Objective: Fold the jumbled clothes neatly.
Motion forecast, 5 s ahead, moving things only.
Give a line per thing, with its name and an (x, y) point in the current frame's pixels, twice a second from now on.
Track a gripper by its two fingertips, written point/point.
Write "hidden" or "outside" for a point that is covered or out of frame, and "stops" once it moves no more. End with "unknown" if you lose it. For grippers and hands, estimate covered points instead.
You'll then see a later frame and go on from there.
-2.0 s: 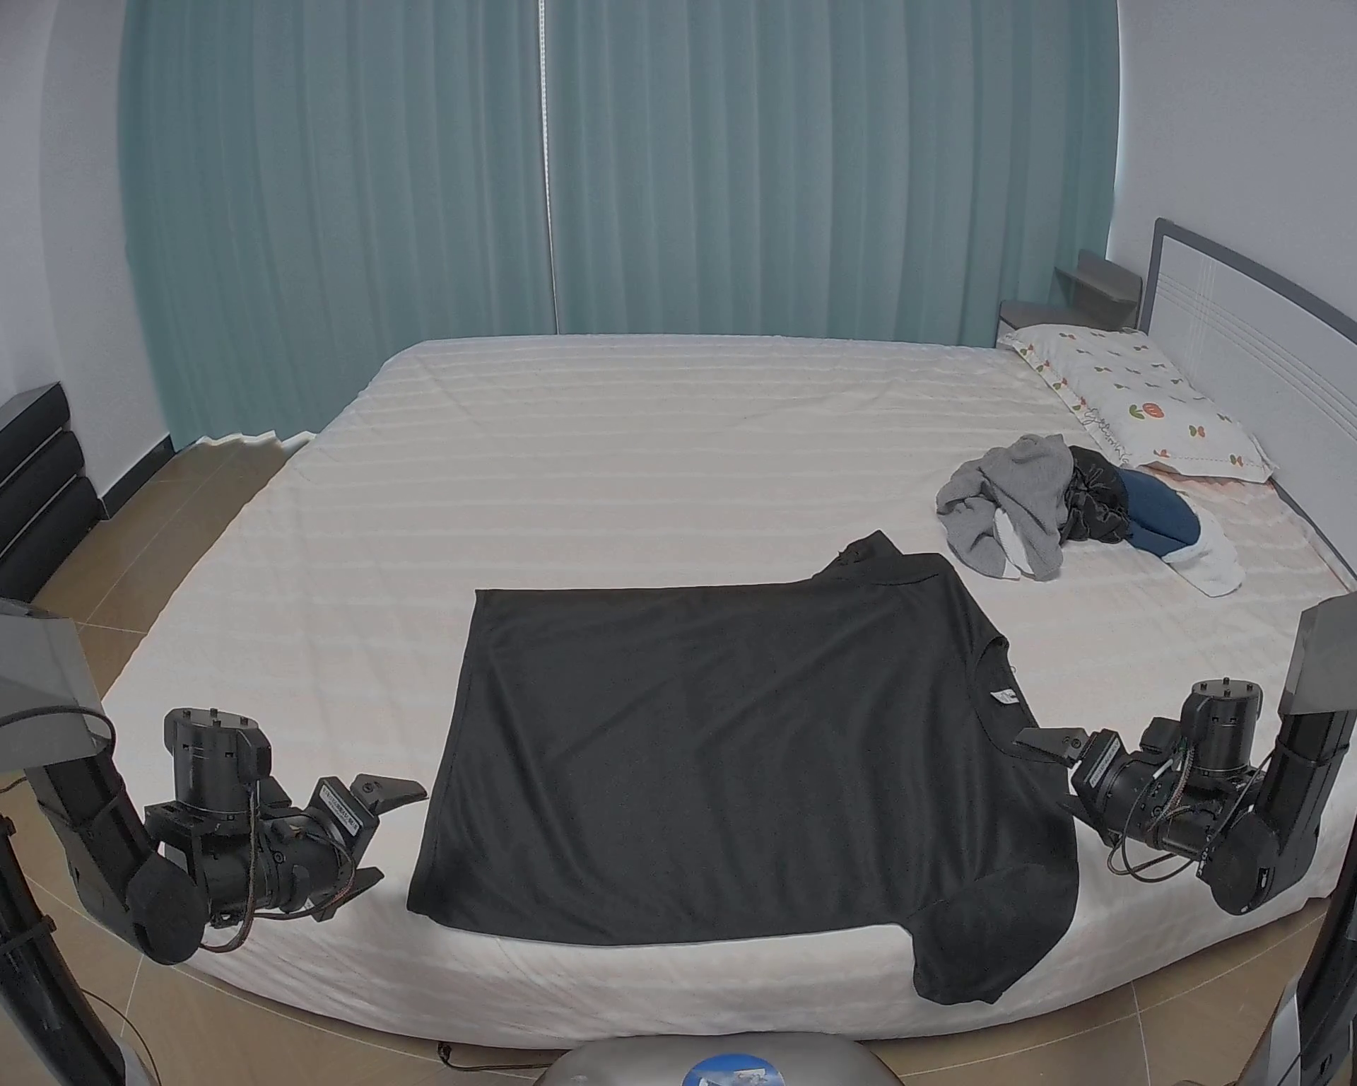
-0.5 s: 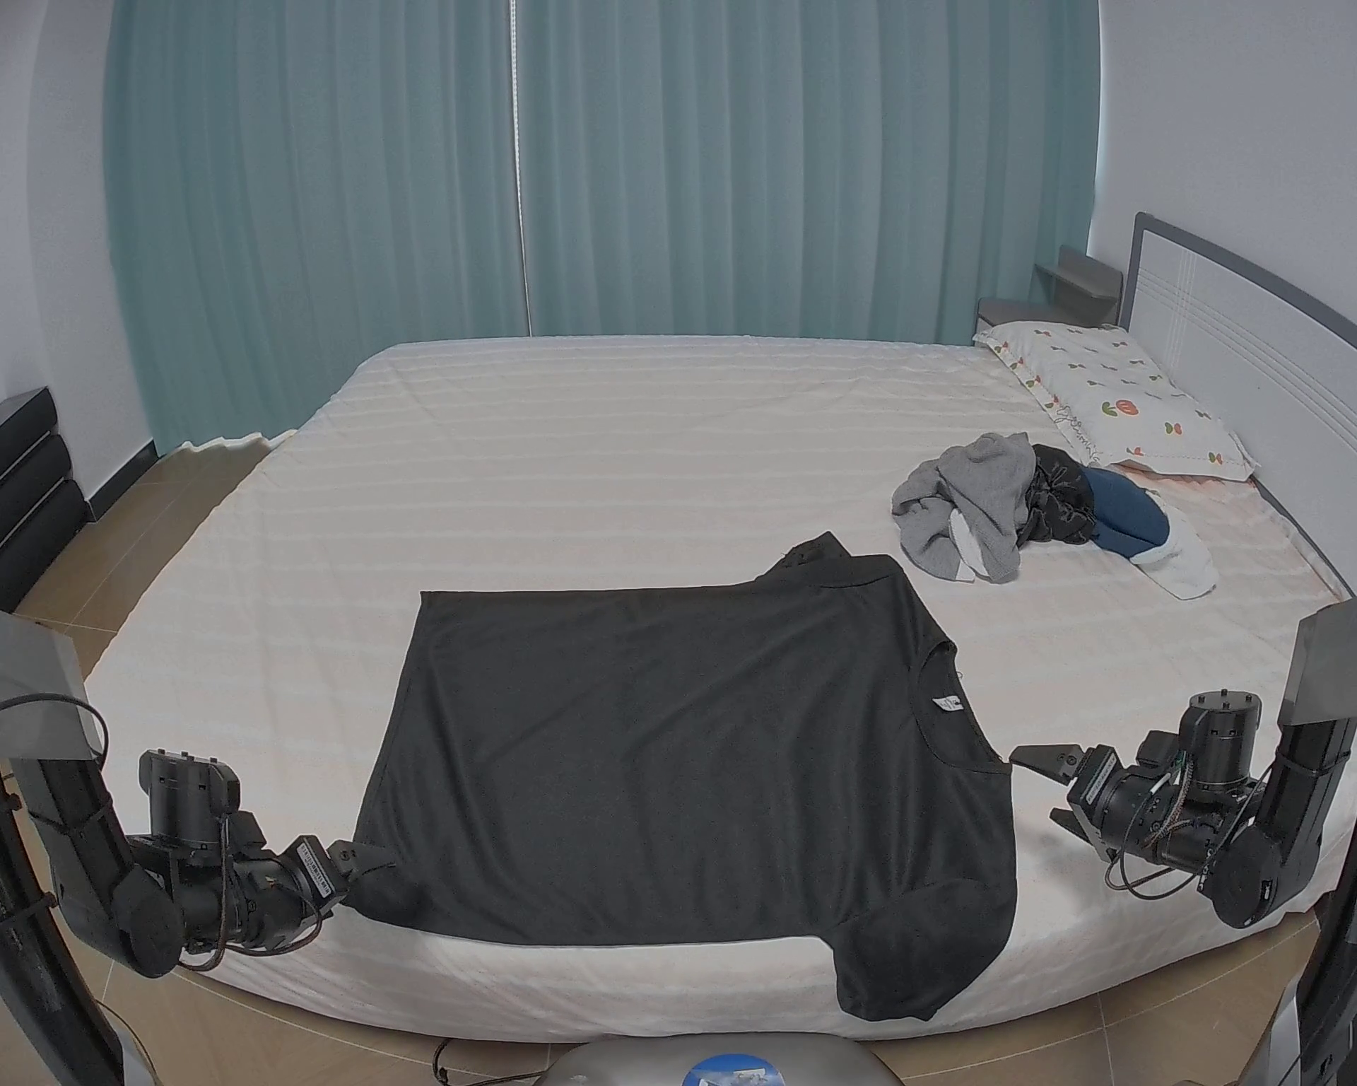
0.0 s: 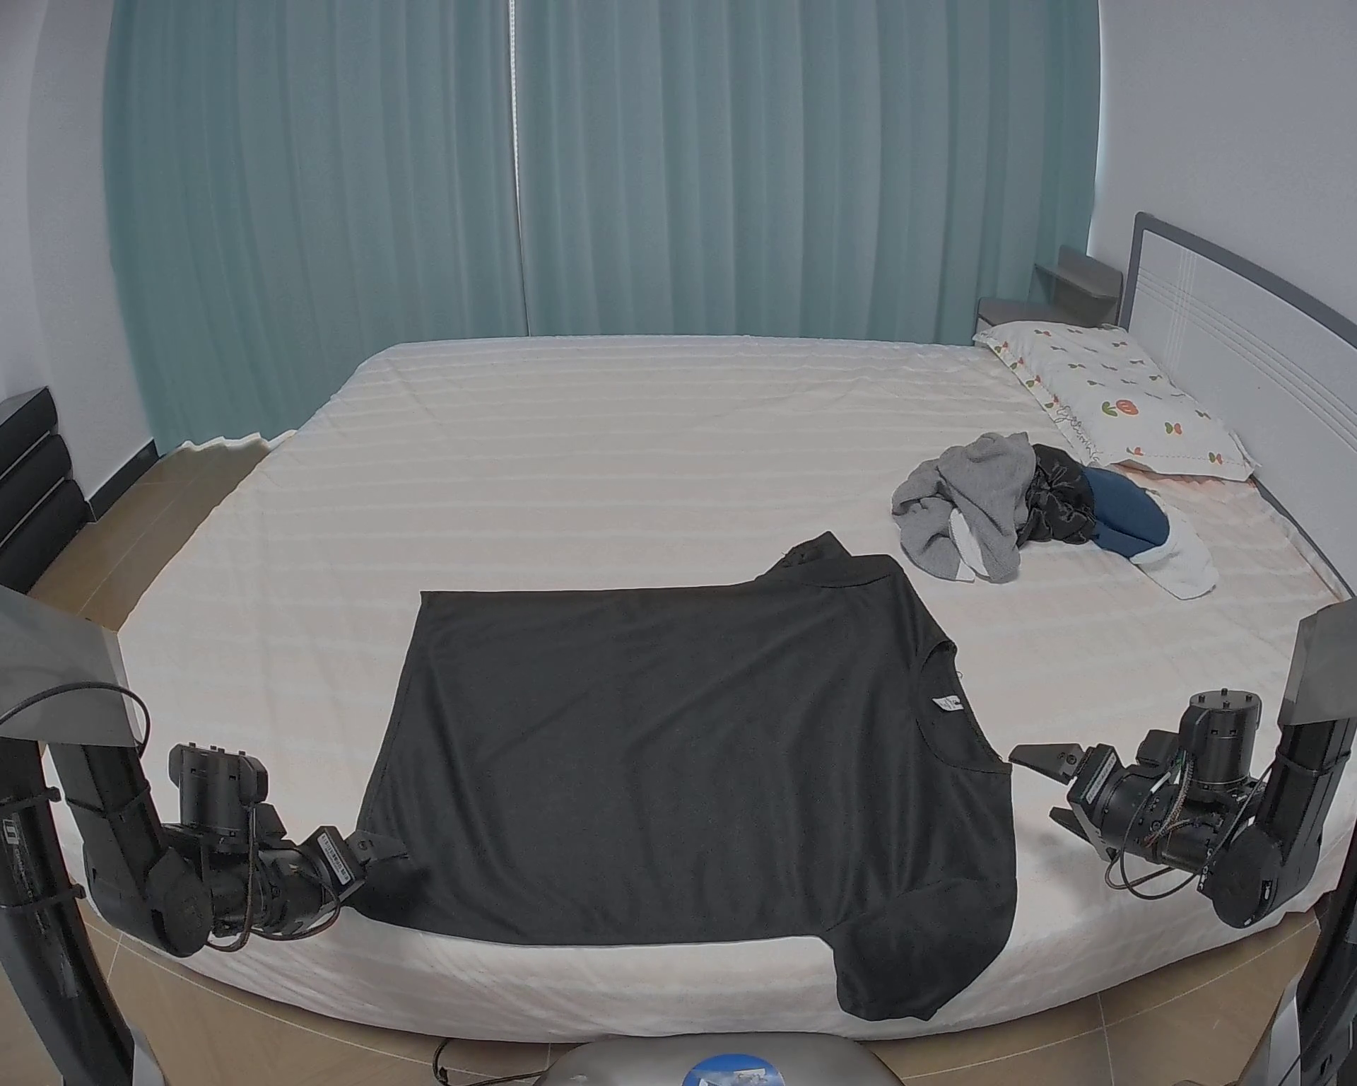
robot's left gripper: (344, 898)/(405, 850) (359, 892)/(407, 859) (357, 884)/(361, 881) (338, 869)/(341, 866) (331, 852)/(334, 848) (332, 850)/(336, 847) (337, 857)/(341, 853) stops
robot's right gripper: (1019, 744)/(1056, 802) (1022, 742)/(1059, 800) (1020, 761)/(1062, 813) (985, 795)/(1033, 841) (986, 811)/(1005, 829) (982, 756)/(985, 759) (960, 705)/(1009, 752) (967, 815)/(1024, 852) (940, 841)/(998, 873) (943, 851)/(977, 871) (991, 872)/(994, 874)

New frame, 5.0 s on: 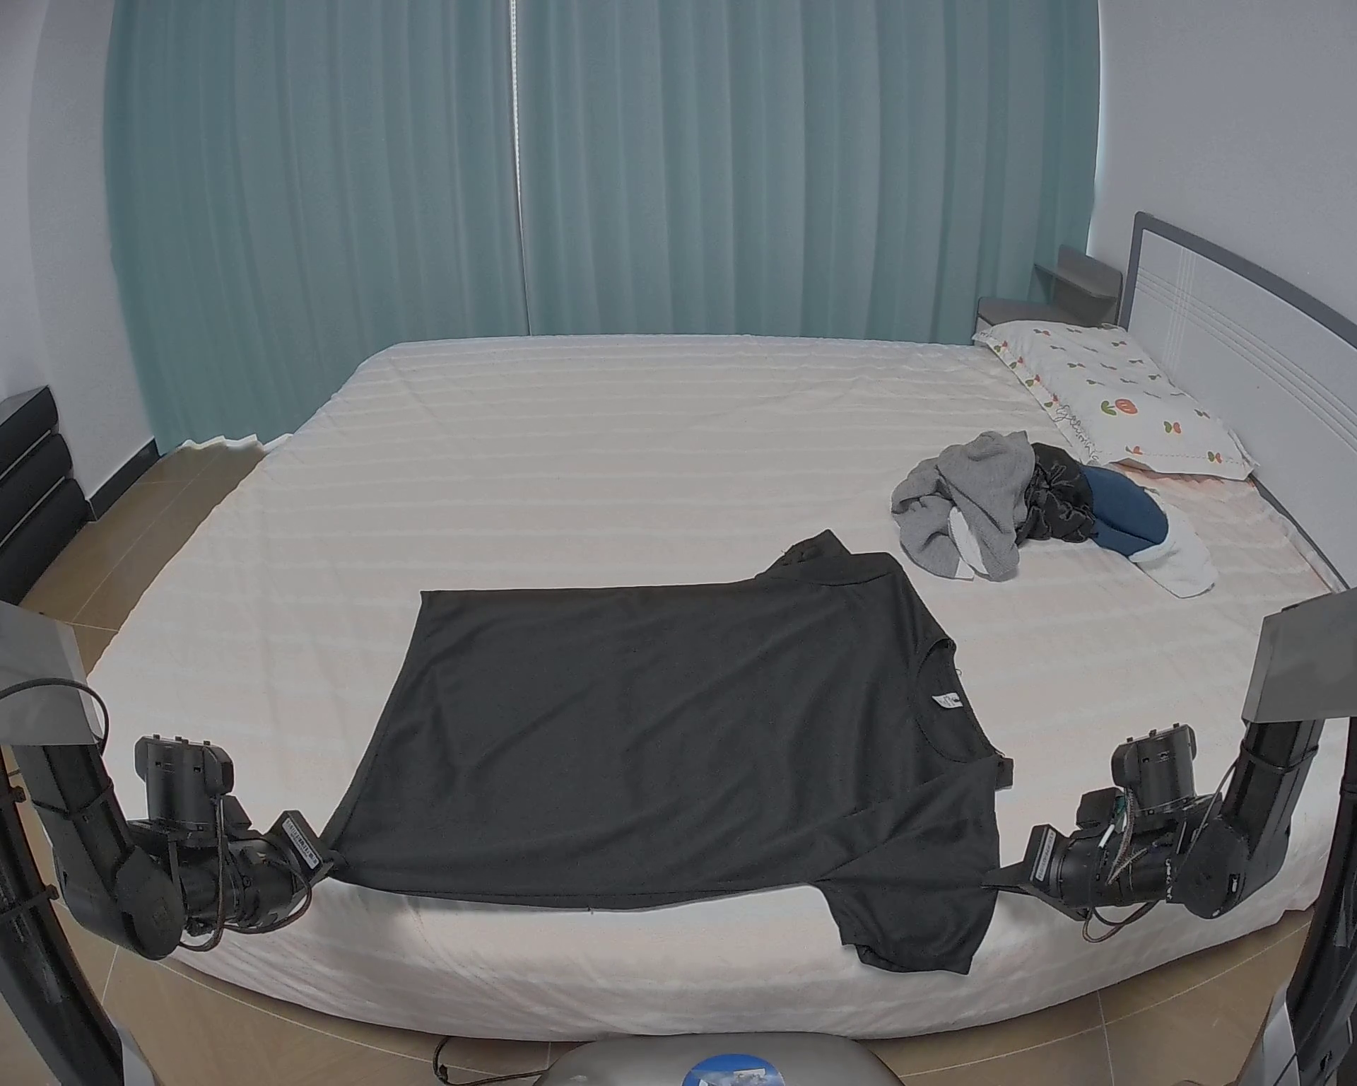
black T-shirt: (685, 742) (687, 749) (687, 757) (685, 776) (686, 799) (687, 823) (685, 823) (687, 788) (686, 775) stops
robot's left gripper: (336, 865)/(340, 861) (333, 865)/(337, 861) (321, 880)/(325, 877) (319, 913)/(323, 911) (317, 953)/(322, 952) (305, 979)/(310, 979) (297, 959)/(303, 959) (304, 861)/(309, 859) (322, 821)/(327, 818) (330, 819)/(335, 815) (347, 809)/(351, 805)
robot's right gripper: (991, 872)/(994, 874) (1003, 884)/(1006, 886) (1024, 915)/(1028, 917) (1037, 941)/(1041, 942) (1049, 964)/(1052, 964) (1063, 987)/(1067, 986) (1070, 951)/(1074, 951) (1057, 846)/(1060, 847) (1041, 799)/(1045, 801) (1030, 779)/(1033, 780) (1003, 766)/(1006, 768)

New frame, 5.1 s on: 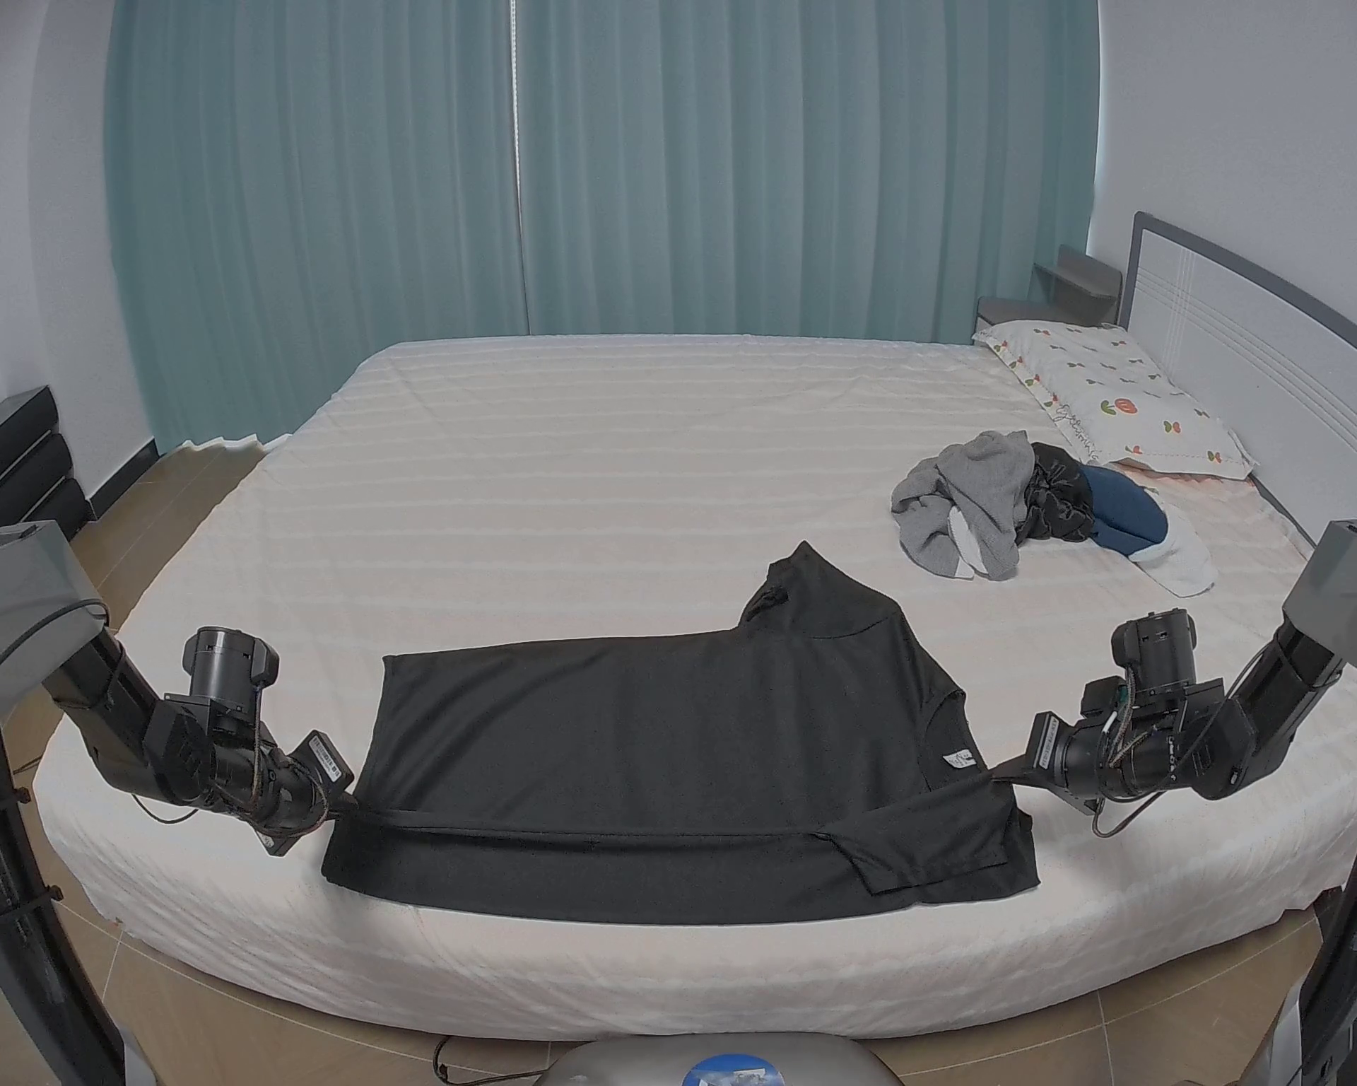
black T-shirt: (685, 768) (685, 768) (685, 768) (685, 776) (685, 791) (685, 805) stops
robot's left gripper: (350, 809)/(354, 805) (353, 816)/(369, 799) (330, 842)/(386, 775) (323, 843)/(366, 764) (311, 827)/(347, 740) (330, 839)/(371, 754) (361, 882)/(423, 812) (369, 874)/(437, 813) (344, 834)/(399, 763) (327, 829)/(380, 759) (332, 842)/(389, 778)
robot's right gripper: (997, 761)/(1001, 763) (983, 752)/(991, 758) (964, 721)/(1019, 779) (956, 756)/(1004, 833) (962, 735)/(1001, 814) (961, 755)/(1000, 832) stops

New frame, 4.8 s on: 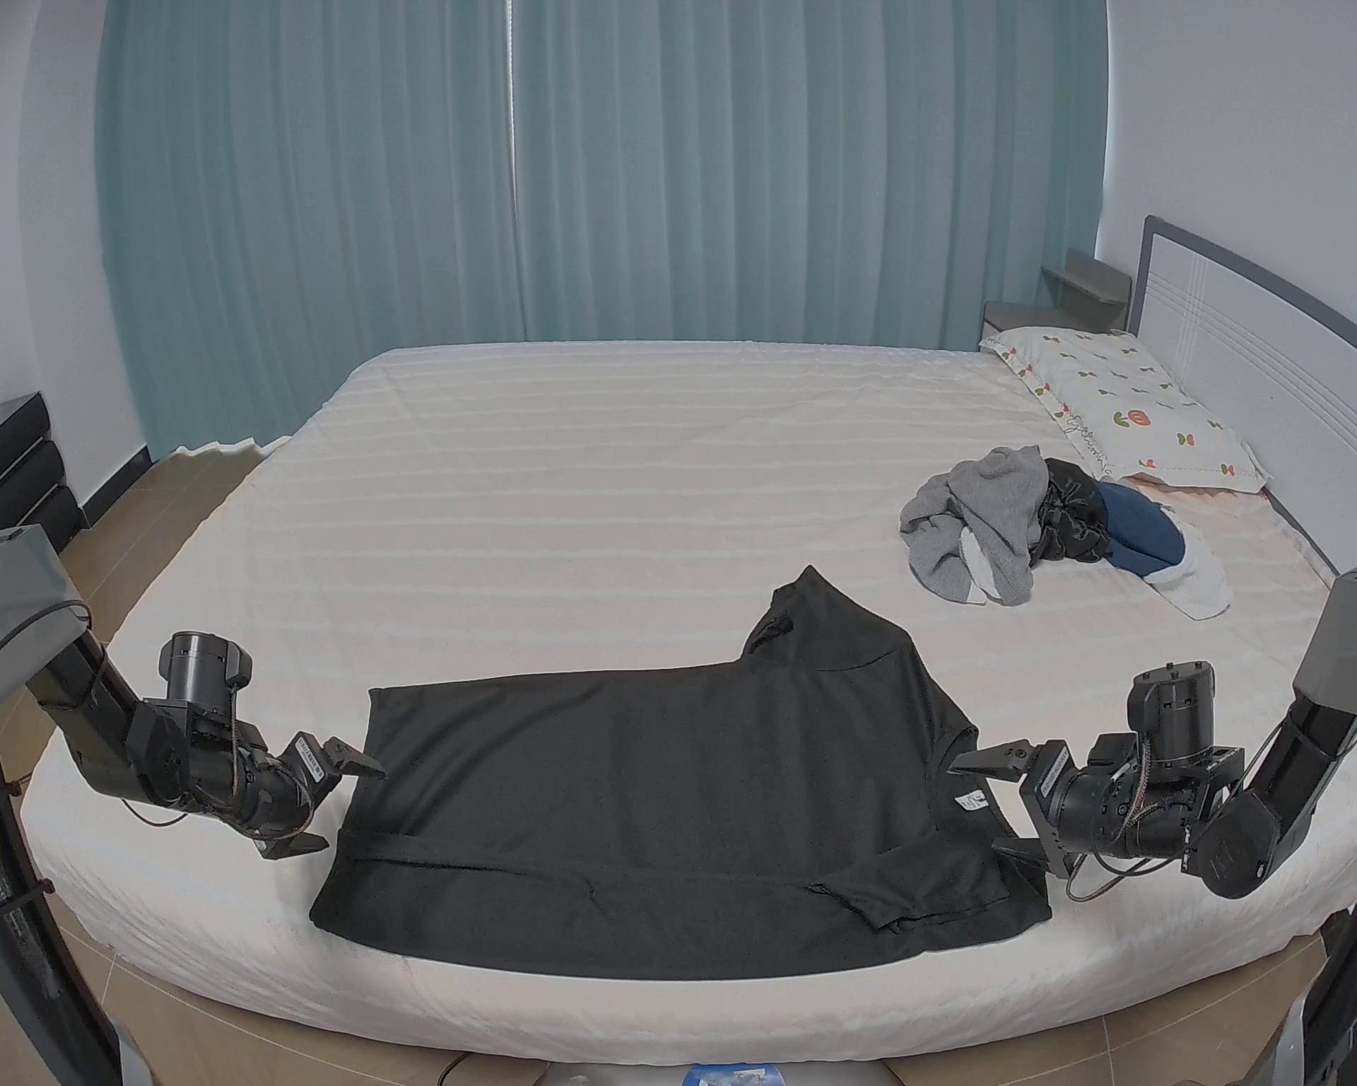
robot's left gripper: (327, 842)/(382, 777) (345, 837)/(394, 788) (343, 822)/(346, 818) (331, 820)/(334, 816) (331, 822)/(334, 818) (331, 823)/(335, 819) (331, 823)/(335, 819) (330, 823)/(333, 819) (316, 818)/(319, 814) (318, 822)/(321, 818) (328, 824)/(332, 820)
robot's right gripper: (958, 757)/(997, 832) (958, 757)/(998, 833) (960, 754)/(1005, 821) (947, 779)/(1005, 817) (932, 799)/(994, 822) (936, 796)/(998, 817) (940, 814)/(997, 830) (985, 817)/(988, 818) (1004, 792)/(1007, 793) (999, 767)/(1002, 768) (977, 769)/(984, 772)

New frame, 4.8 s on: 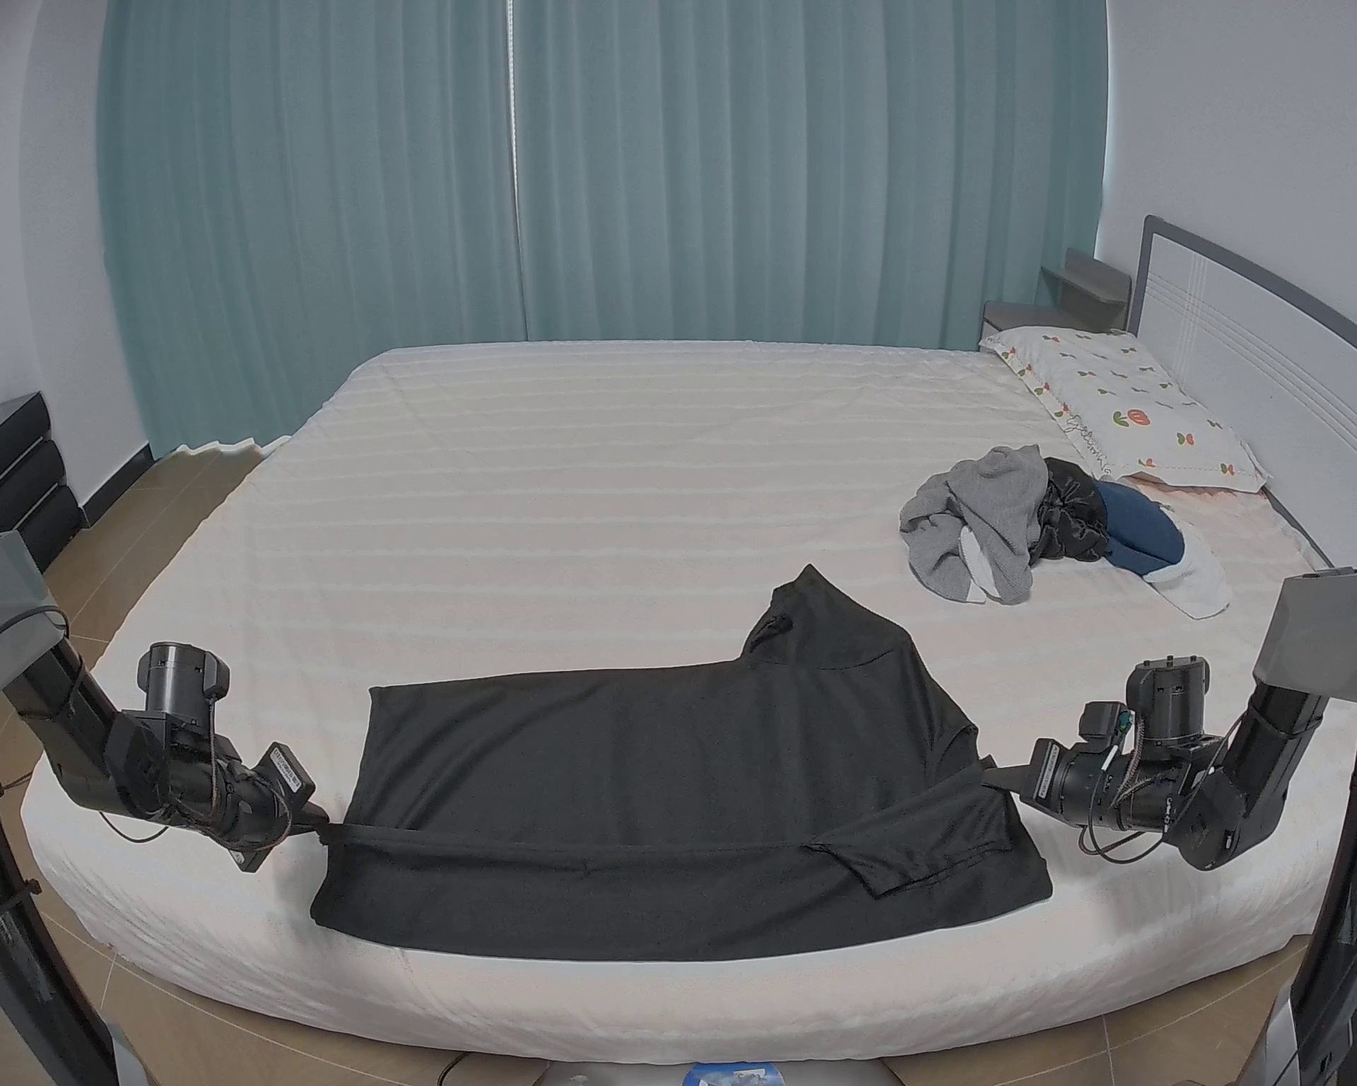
robot's left gripper: (324, 823)/(327, 819) (309, 855)/(358, 793) (313, 862)/(361, 789) (309, 863)/(355, 789) (309, 864)/(355, 790) (309, 864)/(356, 791) (309, 864)/(356, 790) (309, 864)/(356, 791) (309, 865)/(356, 791) (309, 864)/(356, 791) (298, 834)/(343, 758)
robot's right gripper: (988, 766)/(991, 768) (949, 753)/(1000, 789) (940, 762)/(983, 834) (911, 786)/(957, 860) (906, 798)/(956, 869) (909, 803)/(961, 872) (939, 832)/(942, 836) (951, 840)/(954, 844) (945, 852)/(967, 880) (930, 795)/(986, 861) (929, 717)/(980, 791)

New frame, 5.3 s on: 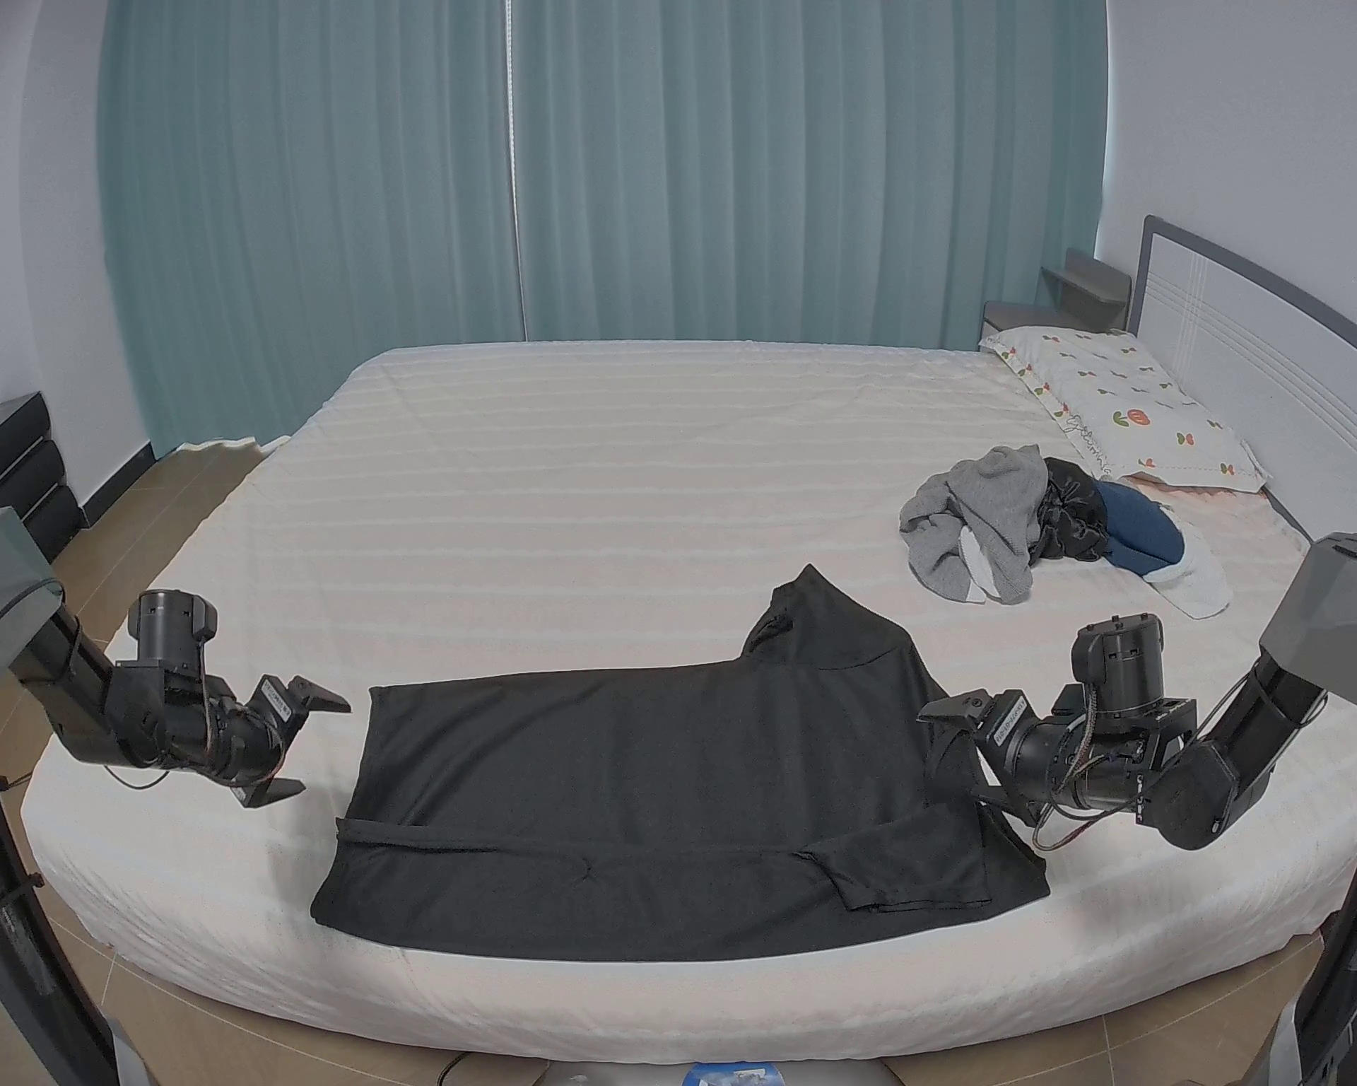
robot's left gripper: (306, 774)/(350, 699) (350, 689)/(397, 626) (365, 703)/(414, 647) (387, 683)/(390, 680) (374, 668)/(377, 664) (371, 660)/(374, 656) (372, 661)/(374, 657) (367, 655)/(370, 651) (357, 644)/(360, 640) stops
robot's right gripper: (927, 704)/(975, 778) (924, 715)/(971, 789) (918, 715)/(966, 788) (915, 693)/(964, 763) (886, 611)/(944, 667) (869, 587)/(932, 626) (892, 633)/(895, 635) (912, 594)/(915, 596) (932, 585)/(935, 587) (944, 575)/(946, 579) (946, 596)/(949, 599)

